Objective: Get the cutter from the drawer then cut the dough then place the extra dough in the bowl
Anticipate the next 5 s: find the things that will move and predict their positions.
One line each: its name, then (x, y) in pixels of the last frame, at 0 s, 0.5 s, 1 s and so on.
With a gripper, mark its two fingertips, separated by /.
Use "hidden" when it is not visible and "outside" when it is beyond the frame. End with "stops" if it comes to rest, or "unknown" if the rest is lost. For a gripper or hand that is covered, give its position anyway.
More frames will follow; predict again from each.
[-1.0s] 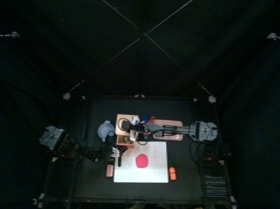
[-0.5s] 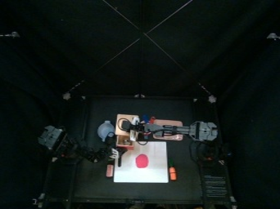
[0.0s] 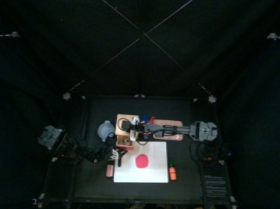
left gripper: (125, 150)/(127, 151) (123, 150)/(129, 152) (122, 151)/(128, 153) (122, 152)/(125, 156) (121, 154)/(123, 158) (120, 156)/(120, 161) (115, 151)/(115, 156) (109, 146)/(109, 152) (108, 144)/(108, 151) stops
right gripper: (129, 127)/(129, 129) (129, 127)/(129, 129) (129, 127)/(129, 129) (129, 127)/(129, 129) (128, 127)/(128, 129) (128, 127)/(128, 129) (127, 132)/(127, 135) (126, 138)/(126, 141) (125, 139)/(125, 144) (126, 140)/(126, 146) (127, 141)/(126, 146)

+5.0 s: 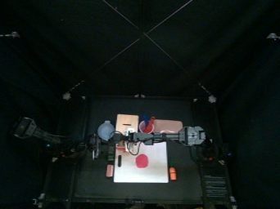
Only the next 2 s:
right gripper: (127, 141)/(126, 146) (126, 142)/(126, 145) (126, 141)/(125, 143) (129, 140)/(128, 143) (141, 150)/(140, 152)

